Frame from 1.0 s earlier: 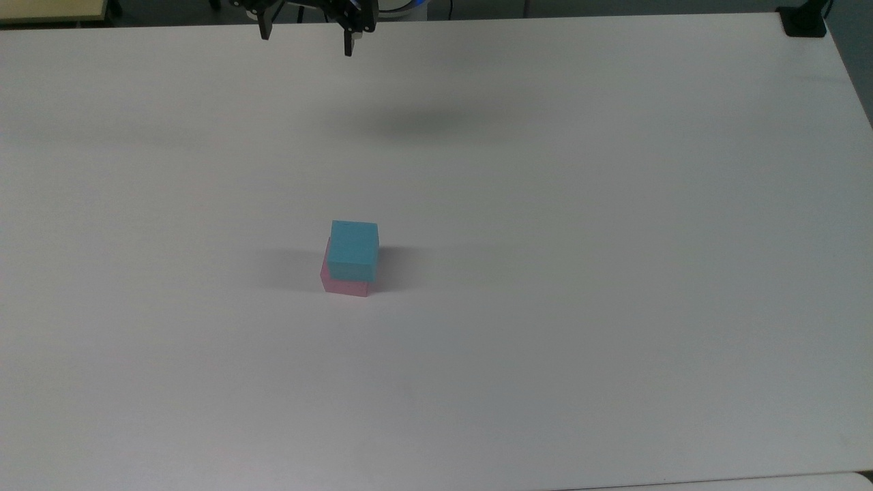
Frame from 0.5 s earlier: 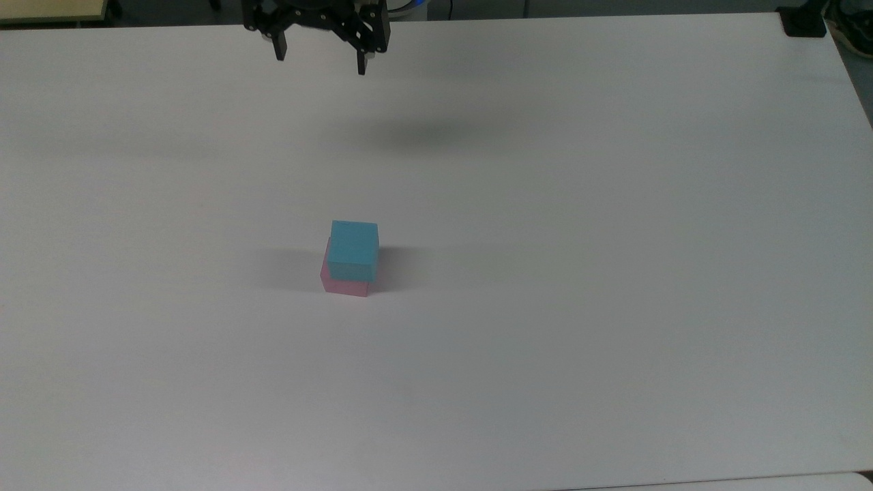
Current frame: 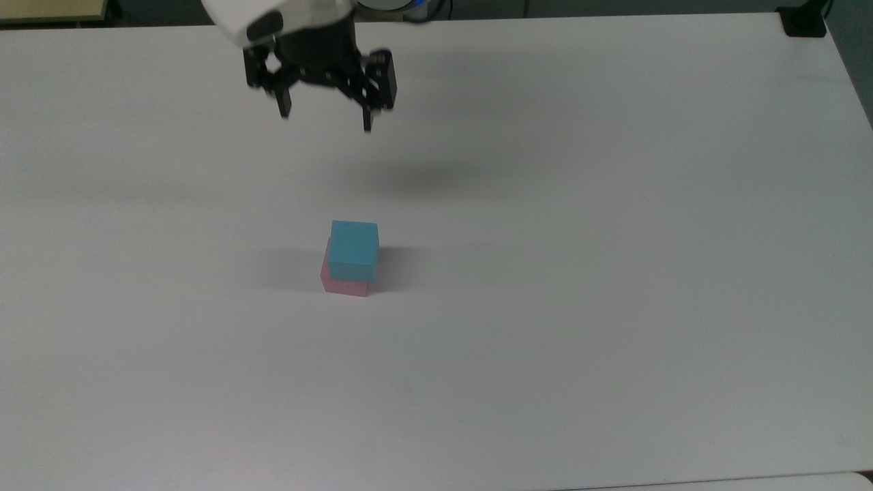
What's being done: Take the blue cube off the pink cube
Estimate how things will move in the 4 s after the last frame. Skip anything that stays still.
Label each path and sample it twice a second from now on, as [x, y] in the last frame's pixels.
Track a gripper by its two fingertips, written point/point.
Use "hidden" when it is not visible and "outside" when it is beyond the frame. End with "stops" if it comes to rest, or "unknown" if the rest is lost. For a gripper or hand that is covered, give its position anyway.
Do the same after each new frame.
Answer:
blue cube: [353, 251] [353, 251] [354, 251] [367, 251] [440, 173] [516, 143] [513, 151] stops
gripper: [293, 118]/[366, 130] [316, 215]/[384, 225] [318, 240]/[383, 249] [348, 253]/[387, 257] [416, 176]/[454, 176] [506, 152]/[539, 148] [502, 163]/[539, 159] [481, 141]/[534, 138] [382, 67]/[449, 79]

